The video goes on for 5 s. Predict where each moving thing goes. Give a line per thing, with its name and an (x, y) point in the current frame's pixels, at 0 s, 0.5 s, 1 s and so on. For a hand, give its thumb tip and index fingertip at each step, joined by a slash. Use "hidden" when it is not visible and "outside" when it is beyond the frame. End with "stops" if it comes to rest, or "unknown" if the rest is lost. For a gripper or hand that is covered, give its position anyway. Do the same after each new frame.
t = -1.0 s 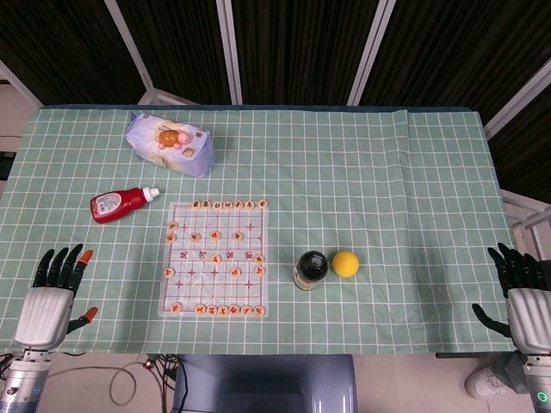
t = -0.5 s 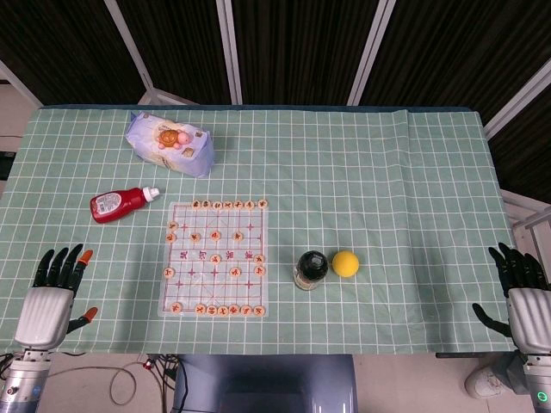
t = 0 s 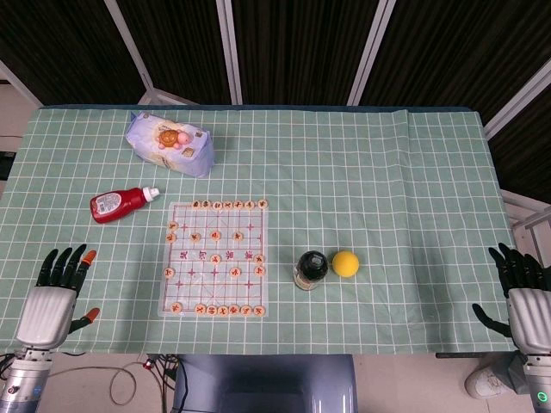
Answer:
left robot hand: (98, 310)/(94, 251) (114, 299)/(122, 242) (162, 281)/(186, 237) (207, 270)/(228, 242) (238, 273)/(253, 256) (254, 273)/(265, 262) (255, 274)/(265, 265) stops

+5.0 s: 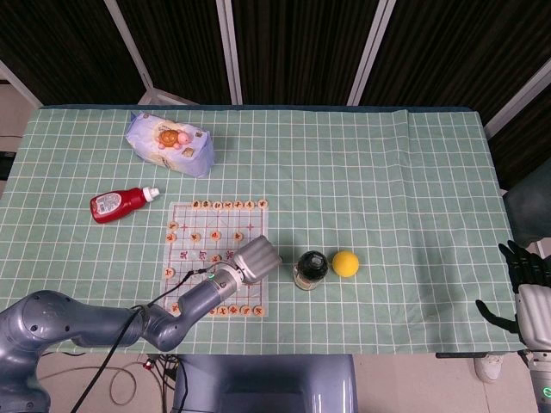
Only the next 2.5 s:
left robot hand: (256, 274)/(263, 268) (257, 270)/(264, 263) (256, 262)/(263, 255) (256, 262)/(264, 254) (255, 260)/(275, 238) (215, 256)/(240, 213)

